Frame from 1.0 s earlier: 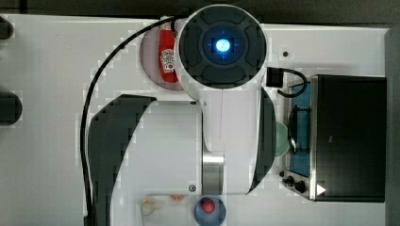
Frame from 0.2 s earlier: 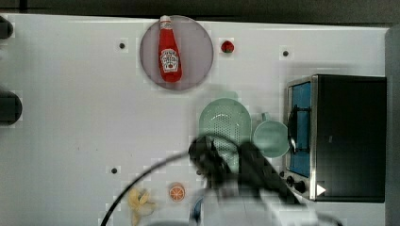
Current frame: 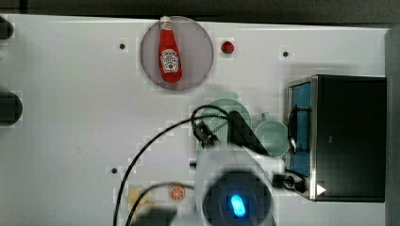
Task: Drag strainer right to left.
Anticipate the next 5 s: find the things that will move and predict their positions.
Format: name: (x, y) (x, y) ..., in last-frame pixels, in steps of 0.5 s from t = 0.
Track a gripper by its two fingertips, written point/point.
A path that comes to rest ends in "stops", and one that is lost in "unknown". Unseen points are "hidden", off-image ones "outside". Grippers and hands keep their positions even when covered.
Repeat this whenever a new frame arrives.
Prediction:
green oval strainer: (225, 137) (225, 137) (223, 136) (219, 133) (215, 127) (217, 117) (219, 106) stops
gripper: (229, 167)/(207, 135) (209, 161)/(200, 134) (199, 146)/(196, 120) (194, 145)/(191, 121) (191, 146)/(189, 122) (168, 153)/(165, 128) (152, 149)/(151, 124) (131, 142)/(132, 117) (115, 146)/(116, 121) (100, 142)/(102, 117) (78, 147)/(80, 122)

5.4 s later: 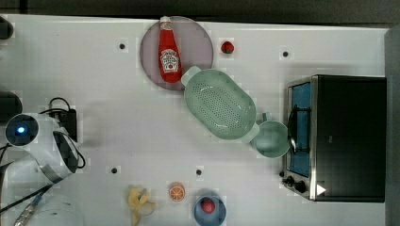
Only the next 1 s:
gripper: (66, 149)/(66, 123) (67, 149)/(66, 123) (91, 146)/(82, 119)

